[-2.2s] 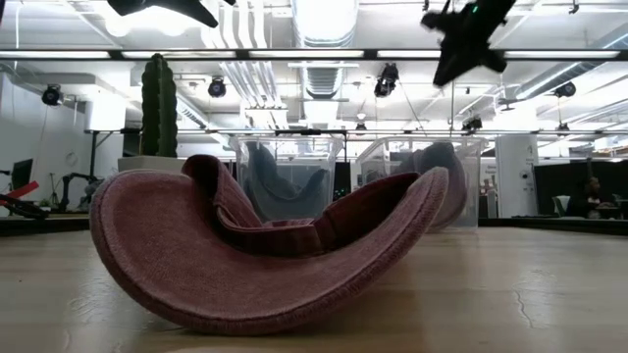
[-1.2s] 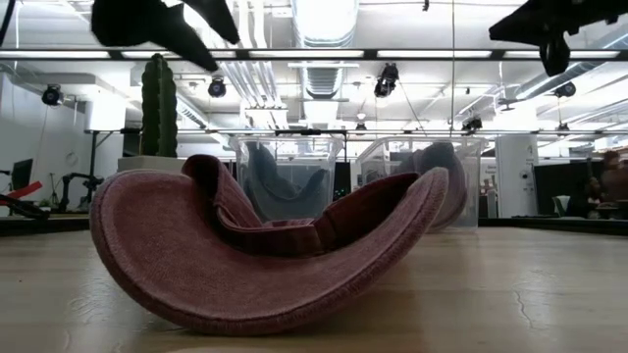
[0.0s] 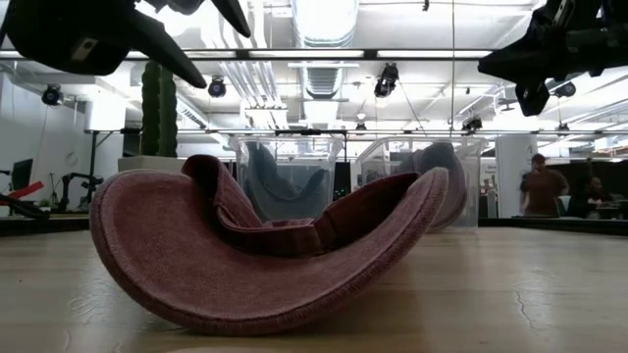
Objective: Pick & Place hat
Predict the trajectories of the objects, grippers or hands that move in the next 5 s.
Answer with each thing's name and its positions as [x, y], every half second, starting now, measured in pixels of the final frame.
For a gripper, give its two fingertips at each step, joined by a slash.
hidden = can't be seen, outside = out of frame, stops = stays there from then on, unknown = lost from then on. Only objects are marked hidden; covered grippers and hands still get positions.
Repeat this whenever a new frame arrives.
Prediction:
dusty red fabric visor hat: [265, 245] [265, 245] [265, 245] [265, 245] [265, 245] [265, 245] [265, 245] [265, 245] [265, 245] [265, 247] [294, 181]
robot's left gripper: [203, 81]/[242, 40] [193, 89]/[233, 50] [164, 120]/[205, 89] [161, 139]/[203, 111] [167, 138]/[208, 110] [170, 141]/[224, 102] [173, 154]/[233, 115] [169, 183]/[233, 148] [187, 233]/[253, 204] [219, 244]/[245, 232] [260, 187]/[261, 187]

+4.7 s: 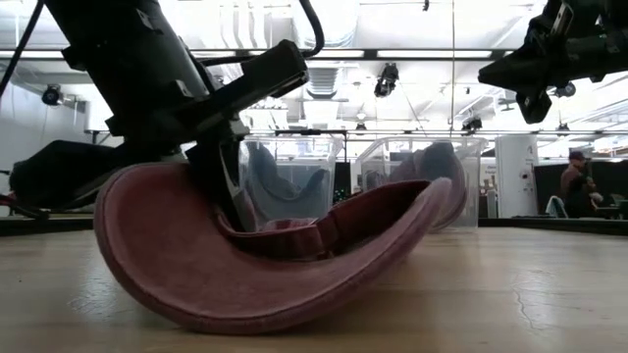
dusty red fabric visor hat: [265, 248] [314, 136] [327, 43] [347, 37] [353, 35] [353, 35] [355, 37] [357, 40] [357, 44] [358, 46] [359, 48]
robot's left gripper: [237, 234]/[239, 233] [275, 132]/[276, 131] [287, 43]/[287, 43] [315, 22]/[316, 21] [324, 9]/[325, 9] [323, 14]/[323, 14] [326, 11]/[326, 11] [325, 13]/[328, 11] [324, 13]/[329, 11] [319, 18]/[325, 14] [321, 18]/[331, 12]
robot's right gripper: [479, 75]/[478, 78] [487, 54]/[486, 58] [493, 37]/[487, 48] [473, 12]/[460, 39] outside/[416, 18] [375, 2]/[377, 20] [368, 11]/[372, 25] [372, 19]/[372, 19] stops

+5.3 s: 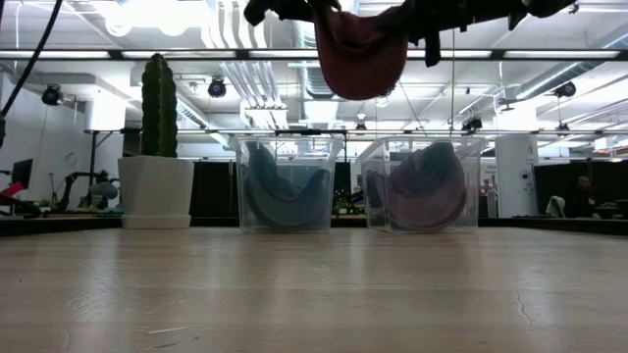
dusty red fabric visor hat: [361, 52] [387, 96] [407, 121] [417, 143] [424, 157] [423, 165] [423, 165] [422, 171] [420, 176] [428, 150] [445, 120]
robot's left gripper: [316, 16]/[333, 6] outside [284, 5]/outside [283, 7]/outside [281, 7]/outside [281, 7]/outside [281, 7]/outside [281, 7]/outside [279, 20]/[296, 11] stops
robot's right gripper: [374, 27]/[374, 27] [402, 71]/[402, 71] [423, 101]/[424, 102] [422, 111]/[422, 111] [425, 119]/[432, 124] [436, 117]/[445, 122] [438, 97]/[444, 100] [444, 131]/[444, 131] [434, 143]/[434, 143] [451, 96]/[451, 96] [485, 50]/[485, 50]

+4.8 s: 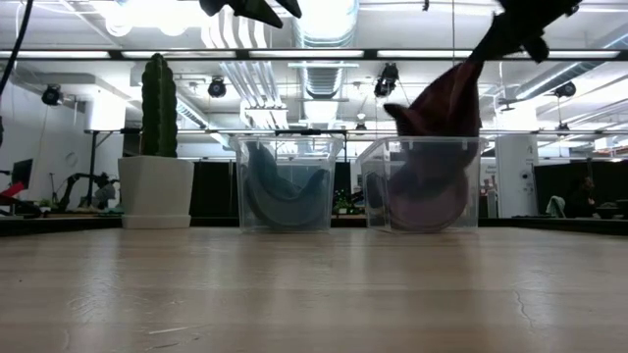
dusty red fabric visor hat: [439, 118] [455, 123] [438, 113] [398, 95] [393, 90] [412, 119] [422, 142] [423, 155] [421, 163] [420, 171] [419, 173]
robot's right gripper: [469, 61]/[469, 61] [493, 50]/[493, 50] [445, 47]/[445, 47] [410, 25]/[410, 25] [398, 35]/[398, 35] [415, 73]/[415, 73] [421, 93]/[421, 93] [429, 107]/[433, 109] [429, 83]/[439, 88] [428, 125]/[432, 126] [434, 143]/[436, 143]

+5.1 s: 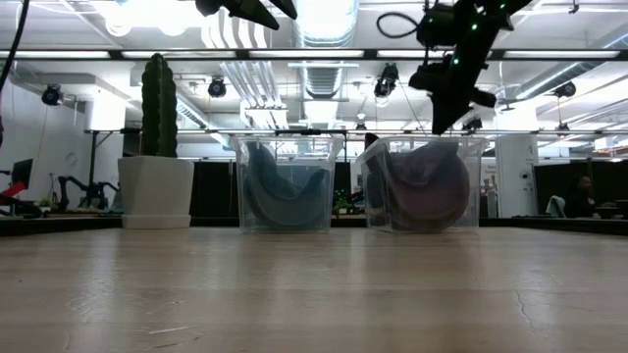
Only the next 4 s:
robot's left gripper: [275, 25]/[291, 16] [275, 25]/[291, 17] [267, 22]/[282, 14] [238, 34]/[248, 21] [199, 66]/[205, 51] [187, 75]/[190, 60] [175, 70]/[173, 52] [171, 96]/[169, 80] [170, 107]/[168, 94]
robot's right gripper: [434, 135]/[436, 135] [444, 90]/[446, 91] [471, 48]/[473, 50] [478, 43]/[479, 45] [492, 56]/[492, 58] [485, 62]/[484, 65] [488, 73]/[487, 76] [479, 106]/[478, 108] [478, 105]/[477, 107]

